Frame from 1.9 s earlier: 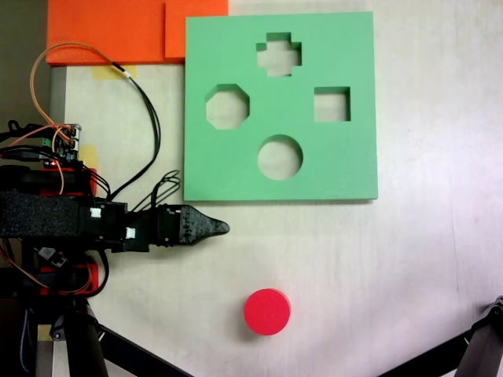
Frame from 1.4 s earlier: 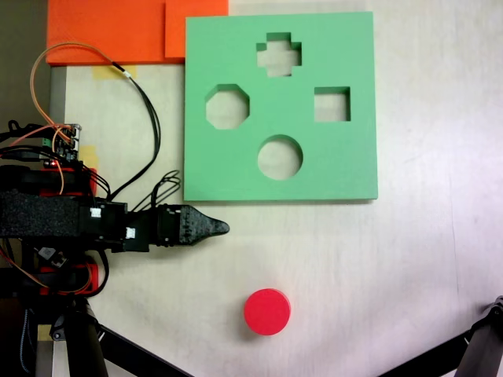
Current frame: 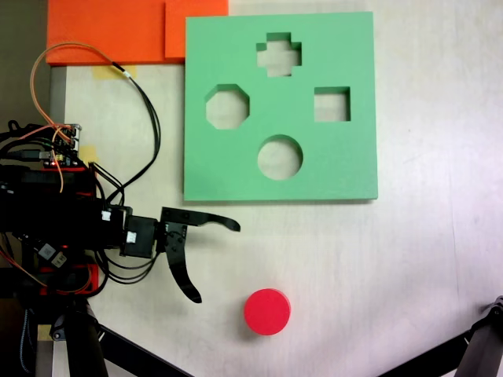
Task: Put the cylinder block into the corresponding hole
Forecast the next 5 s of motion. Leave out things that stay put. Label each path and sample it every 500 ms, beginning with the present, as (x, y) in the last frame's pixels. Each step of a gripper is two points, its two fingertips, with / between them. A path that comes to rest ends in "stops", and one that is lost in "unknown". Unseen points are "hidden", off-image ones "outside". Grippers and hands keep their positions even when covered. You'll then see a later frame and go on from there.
red cylinder block: (267, 312) (267, 312) (267, 312) (273, 312) (281, 312) (285, 311) (306, 310) (329, 317) (329, 317) (332, 315) (336, 298)
gripper: (225, 284)/(221, 232) (258, 307)/(254, 253) (278, 325)/(274, 270) (289, 333)/(286, 277) (297, 327)/(293, 272) (294, 344)/(297, 285) (316, 323)/(316, 291) (310, 333)/(310, 287) (333, 344)/(339, 295) (347, 344)/(349, 295) (356, 333)/(357, 295)

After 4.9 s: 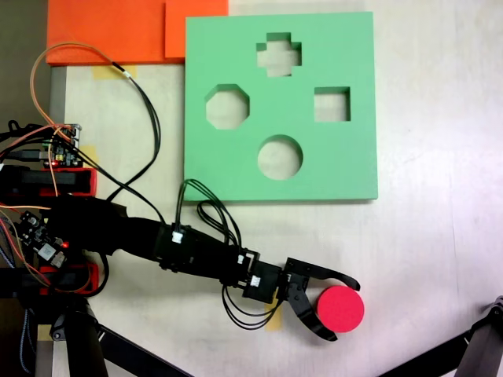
red cylinder block: (340, 309) (318, 254) (295, 200) (273, 146) (278, 147) (284, 149) (289, 150) stops
gripper: (355, 333)/(356, 296) (353, 322)/(353, 284) (328, 222)/(319, 187) (298, 154)/(276, 131) (301, 158)/(276, 137) (313, 156)/(286, 137) (319, 155)/(291, 136) (311, 154)/(280, 137) (288, 162)/(254, 145) (312, 159)/(272, 133) (327, 148)/(297, 129)

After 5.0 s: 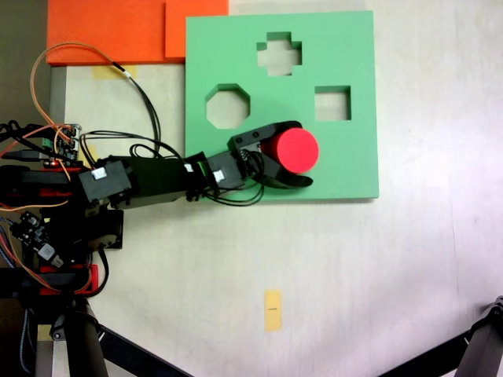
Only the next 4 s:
red cylinder block: (290, 152) (283, 151) stops
gripper: (327, 148)/(297, 129) (310, 147)/(281, 130) (305, 157)/(266, 134) (271, 172)/(241, 160) (260, 221)/(235, 220) (238, 215)/(213, 220) (229, 219)/(199, 223) stops

